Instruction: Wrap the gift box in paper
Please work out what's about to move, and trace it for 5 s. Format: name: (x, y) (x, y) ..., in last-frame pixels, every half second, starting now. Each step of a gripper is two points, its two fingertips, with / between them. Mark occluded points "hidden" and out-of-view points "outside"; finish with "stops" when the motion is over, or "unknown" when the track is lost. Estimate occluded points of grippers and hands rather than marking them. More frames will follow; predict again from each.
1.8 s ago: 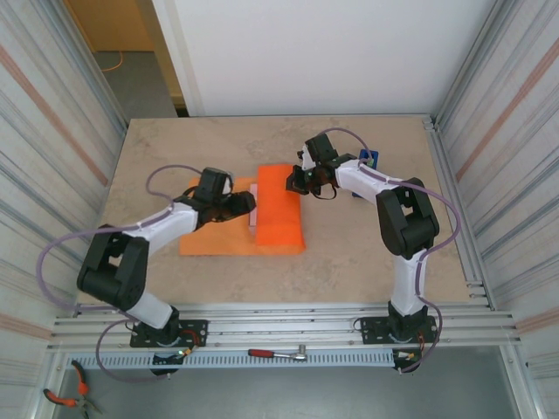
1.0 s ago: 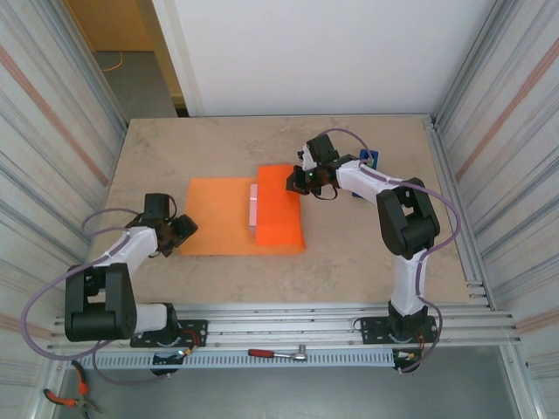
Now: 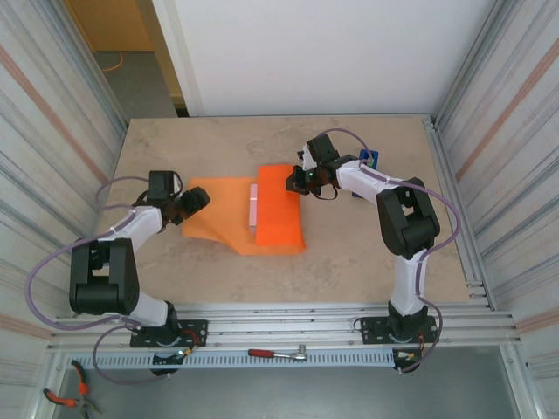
orange wrapping paper: (247, 210) (248, 210) (250, 209) (258, 208) (267, 208) (275, 207) stops
robot's left gripper: (189, 210)/(205, 199) (186, 212)/(193, 207) (192, 212)/(193, 211) (229, 204)/(230, 204) (275, 208)/(275, 208) (291, 208)/(292, 208) (293, 213)/(293, 213) (293, 213)/(294, 213) (293, 213)/(294, 213) (294, 213)/(294, 213) (269, 179)/(279, 174)
robot's right gripper: (287, 188)/(287, 188) (287, 188)/(287, 189) (287, 188)/(287, 189) (287, 188)/(287, 189) (287, 188)/(287, 189) (287, 188)/(287, 189) (287, 188)/(287, 189) (300, 172)/(307, 176) (290, 176)/(308, 187) (288, 193)/(301, 200) (289, 194)/(297, 199)

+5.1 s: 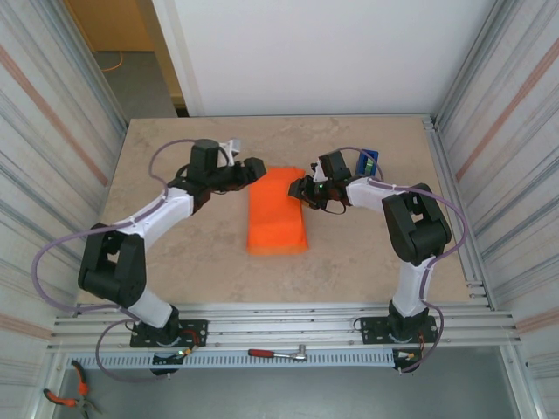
robot's left gripper: (257, 175)/(268, 170) (245, 198)/(258, 193) (250, 205)/(265, 203) stops
robot's right gripper: (289, 194)/(297, 199) (290, 194)/(297, 199) (290, 195)/(297, 199) (289, 194)/(297, 199) (314, 168)/(326, 179) (372, 160)/(378, 171) (373, 170)/(376, 178) (368, 173)/(371, 180) (368, 175)/(370, 179) (368, 177)/(368, 178) (367, 170)/(367, 170)

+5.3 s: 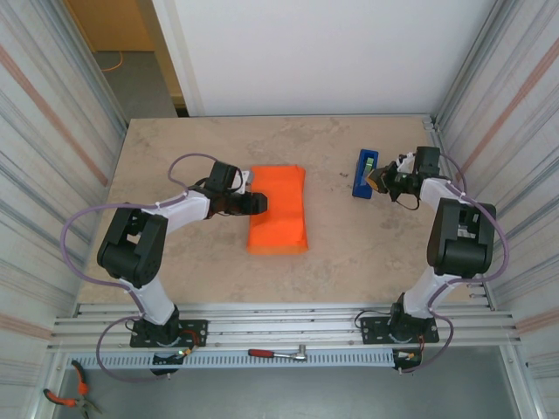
piece of clear tape: (366, 176) (364, 182) (362, 187) (360, 192) (337, 191) (314, 191) (300, 192) stops
robot's right gripper: (366, 178)/(366, 178) (365, 189)/(365, 189) (366, 194)/(366, 195) (358, 195)/(358, 196) (332, 181)/(332, 182) (302, 190)/(302, 190) (302, 197)/(302, 198) (303, 200)/(303, 200) (301, 199)/(306, 201) (301, 199)/(310, 203) (311, 198)/(311, 198)

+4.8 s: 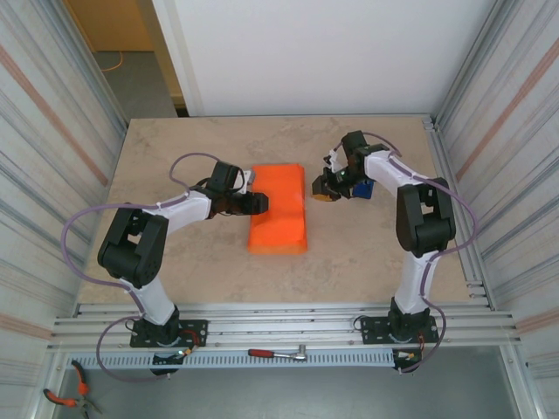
robot's left gripper: (253, 207)/(267, 206) (253, 207)/(267, 206) (253, 207)/(267, 206) (253, 207)/(267, 206) (249, 199)/(266, 198) (241, 188)/(259, 185) (241, 181)/(260, 176) (247, 177)/(266, 172) (254, 179)/(274, 176) (252, 171)/(274, 168) (234, 179)/(258, 176)
robot's right gripper: (311, 195)/(315, 197) (306, 197)/(307, 197) (304, 206)/(304, 206) (308, 219)/(309, 219) (311, 191)/(311, 191) (293, 193)/(293, 194) (297, 175)/(308, 181) (294, 165)/(310, 175) (293, 167)/(302, 173) (291, 159)/(311, 172) (300, 162)/(327, 167)

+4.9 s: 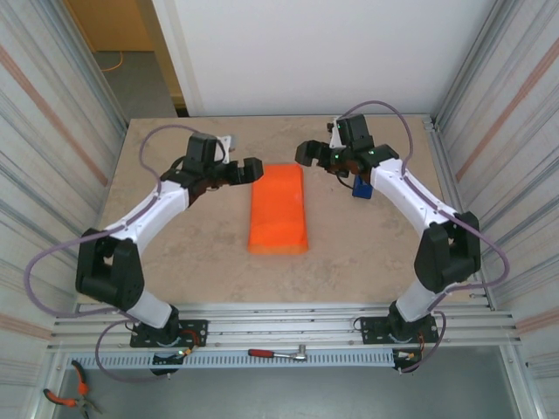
robot's left gripper: (237, 171)/(261, 169) (227, 204)/(251, 199) (242, 223)/(266, 219) (247, 221)/(270, 218) (240, 212)/(265, 210) (241, 221)/(264, 218) (256, 226)/(279, 223) (244, 225)/(269, 224) (242, 230)/(268, 231) stops
robot's right gripper: (299, 156)/(325, 163) (314, 193)/(341, 200) (317, 229)/(345, 239) (301, 236)/(329, 243) (316, 222)/(343, 233) (294, 222)/(319, 232) (288, 221)/(303, 228) (291, 219)/(317, 228) (292, 225)/(316, 232) (295, 221)/(310, 225) (286, 231)/(287, 231)

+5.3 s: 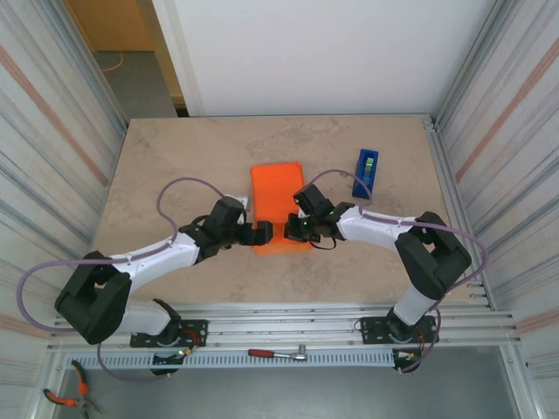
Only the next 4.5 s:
robot's left gripper: (242, 228)/(269, 229) (246, 232)/(273, 236) (241, 231)/(269, 235) (242, 231)/(270, 235) (249, 230)/(264, 233) (254, 233)/(262, 235) (251, 228)/(268, 233) (250, 210)/(271, 214) (250, 212)/(270, 216) (240, 216)/(263, 220)
robot's right gripper: (286, 233)/(286, 233) (285, 232)/(286, 232) (295, 219)/(316, 223) (306, 231)/(314, 233) (304, 232)/(313, 234) (298, 227)/(326, 233) stops

